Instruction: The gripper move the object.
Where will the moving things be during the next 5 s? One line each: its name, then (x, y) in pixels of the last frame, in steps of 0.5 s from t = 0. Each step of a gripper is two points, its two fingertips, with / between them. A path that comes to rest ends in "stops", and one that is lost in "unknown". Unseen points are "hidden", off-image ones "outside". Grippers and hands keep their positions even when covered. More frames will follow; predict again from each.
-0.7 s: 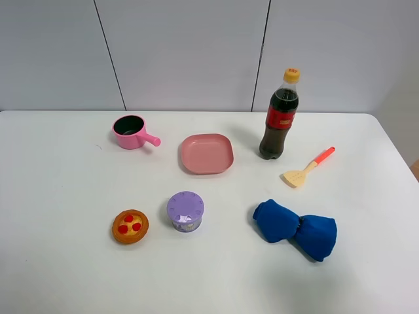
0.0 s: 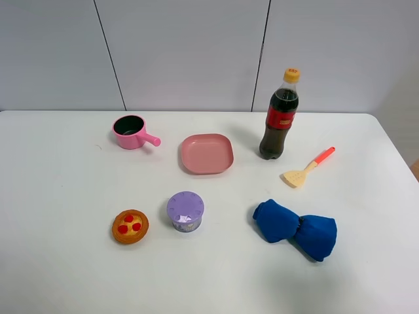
blue rolled cloth: (296, 230) (296, 230) (296, 230) (296, 230) (296, 230) (296, 230) (296, 230) (263, 189) (198, 110) (156, 122) (117, 142)
black robot gripper: outside outside outside (310, 203)/(333, 194) (306, 231)/(323, 221) (299, 250)/(312, 235) (293, 252)/(303, 235) (253, 207)/(263, 195) (180, 126)/(194, 121) (136, 140)/(152, 134) (95, 164)/(111, 153)

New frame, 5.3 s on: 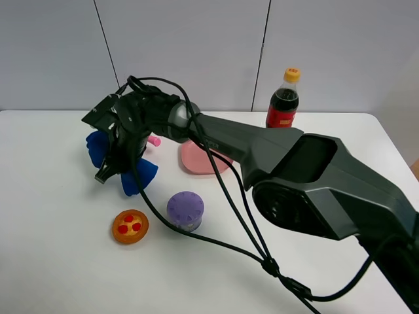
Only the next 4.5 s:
blue rolled cloth: (121, 163) (127, 177) (125, 177) stops
black robot gripper: (100, 183)/(116, 170) (108, 197)/(124, 183) outside outside outside outside outside outside outside outside

